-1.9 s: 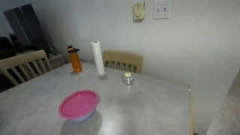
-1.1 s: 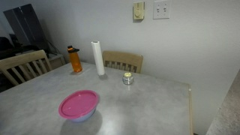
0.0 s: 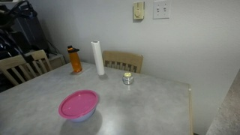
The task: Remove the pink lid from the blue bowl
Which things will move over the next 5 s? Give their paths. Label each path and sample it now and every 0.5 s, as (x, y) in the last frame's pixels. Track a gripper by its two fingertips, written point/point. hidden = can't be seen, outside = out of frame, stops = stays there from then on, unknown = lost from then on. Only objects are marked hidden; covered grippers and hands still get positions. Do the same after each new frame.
gripper: (31, 60)/(16, 55) (34, 61)/(20, 55) (49, 68)/(43, 59) (58, 78)/(58, 67) (61, 80)/(61, 69) (67, 91)/(69, 82) (75, 92)/(73, 85) (80, 92)/(74, 87) (81, 94)/(78, 88) (79, 97)/(80, 91) (73, 96)/(76, 90)

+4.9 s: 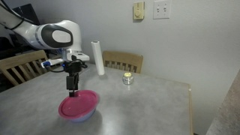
pink lid: (79, 104) (79, 104) (79, 104) (79, 104) (77, 104) (76, 103) (75, 94) (73, 82) (77, 74) (81, 77) (82, 81)
gripper: (73, 96)/(76, 90) (74, 95)/(77, 89) (77, 96)/(79, 90) (78, 97)/(80, 92) (80, 95)/(80, 93) (80, 94)/(80, 93) (78, 86)/(79, 85) (73, 74)/(73, 74) (75, 67)/(75, 67) (78, 72)/(78, 72) (75, 73)/(75, 73)

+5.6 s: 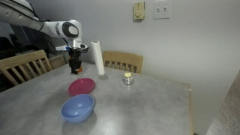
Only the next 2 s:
gripper: (76, 74)/(73, 73) (81, 69)/(75, 68) (80, 59)/(76, 60) (79, 53)/(74, 54) (83, 57)/(74, 58)

